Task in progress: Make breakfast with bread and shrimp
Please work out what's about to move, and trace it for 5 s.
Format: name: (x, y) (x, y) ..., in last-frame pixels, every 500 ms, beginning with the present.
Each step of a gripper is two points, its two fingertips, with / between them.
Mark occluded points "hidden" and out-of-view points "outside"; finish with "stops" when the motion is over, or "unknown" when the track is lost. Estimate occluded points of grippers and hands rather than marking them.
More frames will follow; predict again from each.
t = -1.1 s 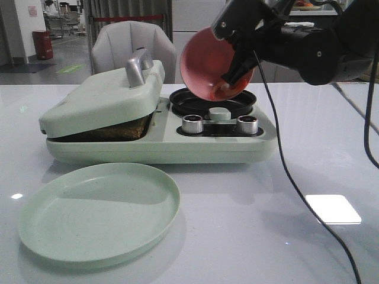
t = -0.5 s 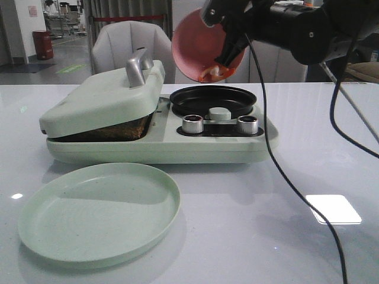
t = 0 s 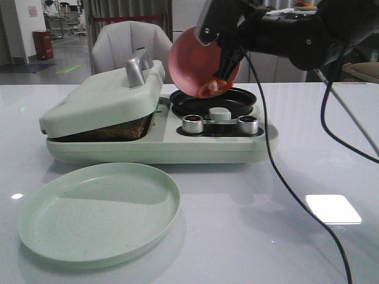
pink bowl: (204, 62) (207, 63) (211, 56) (222, 30) (256, 6) (310, 33) (322, 102) (331, 134) (341, 153) (343, 158) (343, 158)
shrimp: (207, 89) (206, 92) (206, 104) stops
shrimp: (220, 88) (222, 94) (227, 103) stops
robot's right gripper: (209, 31)/(214, 21) (210, 31)/(215, 21) (217, 26)/(221, 16) (252, 24)/(262, 23) outside (345, 16)/(356, 20) (345, 102)/(356, 105) (351, 135)/(363, 138) (367, 142)/outside (376, 26)/outside outside

